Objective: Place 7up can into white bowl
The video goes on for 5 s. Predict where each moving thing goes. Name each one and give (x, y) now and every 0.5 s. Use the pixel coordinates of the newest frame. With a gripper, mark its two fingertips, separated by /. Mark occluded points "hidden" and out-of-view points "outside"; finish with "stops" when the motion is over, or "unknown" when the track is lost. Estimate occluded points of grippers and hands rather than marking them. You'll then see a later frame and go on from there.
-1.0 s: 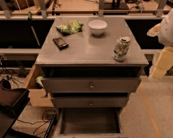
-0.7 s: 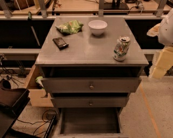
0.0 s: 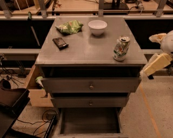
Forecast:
7up can: (121, 49) (121, 49) (121, 49) (121, 49) (121, 49) (121, 49) (120, 47) (118, 45) (116, 43) (107, 34) (99, 26)
robot gripper: (143, 73)/(150, 38) (138, 65)/(155, 36) (133, 54)/(155, 31) (128, 56)/(148, 34) (122, 55)/(139, 35) (115, 52)/(130, 36) (112, 49)/(125, 36) (111, 45)/(123, 35) (110, 42)/(121, 34) (101, 33)/(111, 26) (92, 24)/(101, 18)

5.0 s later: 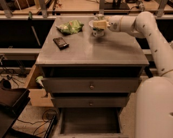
7up can: (99, 26) (102, 11) (103, 6) (101, 6) (99, 6) (99, 8) (98, 11) (97, 14) (96, 18) (95, 18) (96, 19)
robot gripper: (92, 24)/(101, 18) (95, 9)/(104, 5) (96, 3)/(105, 0) (94, 4)/(102, 1) (91, 4)/(99, 1) (92, 5)/(100, 3) (92, 8)/(100, 6) (91, 12)/(100, 9) (90, 15)/(99, 13) (89, 16)/(98, 13) (85, 17)/(100, 12)

